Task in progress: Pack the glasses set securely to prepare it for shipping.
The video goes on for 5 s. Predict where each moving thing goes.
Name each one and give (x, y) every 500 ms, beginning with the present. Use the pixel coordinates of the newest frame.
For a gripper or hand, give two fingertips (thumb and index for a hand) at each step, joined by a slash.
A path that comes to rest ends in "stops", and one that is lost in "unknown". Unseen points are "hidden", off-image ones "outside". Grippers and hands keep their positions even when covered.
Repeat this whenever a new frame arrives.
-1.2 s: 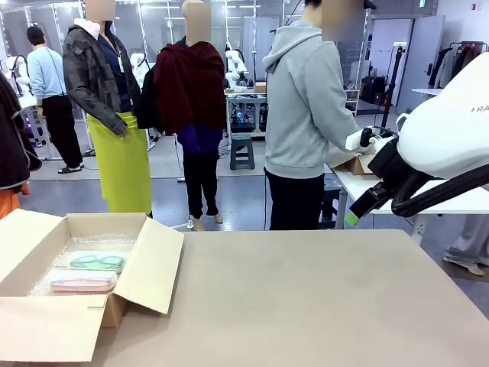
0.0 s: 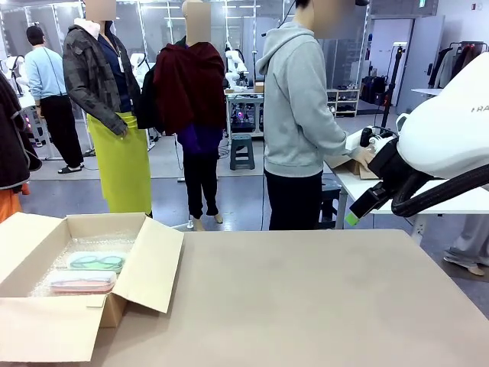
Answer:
empty cardboard box lined with bubble wrap: (367, 163) (367, 163) (367, 163) (367, 163) (367, 160) (366, 147) (366, 134) (347, 141) (301, 179) (256, 217) (231, 251)
hand of person in grey hoodie on the left: (375, 156)/(376, 166) (375, 156)/(374, 168) (375, 156)/(372, 170) (375, 156)/(371, 172) (374, 153)/(370, 169) (366, 138)/(365, 151) (358, 123)/(360, 134) (331, 123)/(333, 131) (273, 146)/(273, 152) (215, 169)/(213, 173) (184, 190)/(180, 192)
hand of person in grey hoodie on the right: outside outside outside outside outside outside outside (335, 122)/(346, 125) (308, 151)/(318, 154) (281, 180)/(291, 184) (267, 202)/(276, 207)
robot's left gripper: outside outside outside outside outside outside (12, 148)/(22, 146) (34, 166)/(49, 153) (48, 187)/(62, 171) (54, 191)/(66, 177) (55, 190)/(66, 177)

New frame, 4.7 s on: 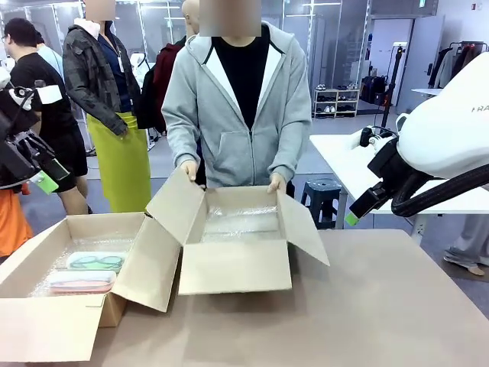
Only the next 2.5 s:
empty cardboard box lined with bubble wrap: (238, 232) (227, 264) stops
hand of person in grey hoodie on the left: (192, 178)/(189, 181) (179, 197)/(175, 199) (177, 203)/(170, 199) (195, 200)/(189, 200) (212, 197)/(208, 200) (230, 194)/(228, 201)
hand of person in grey hoodie on the right: (270, 191)/(280, 196) (264, 209)/(273, 214) (326, 189)/(323, 199) (320, 194)/(318, 204) (313, 200)/(313, 208) (306, 206)/(308, 213)

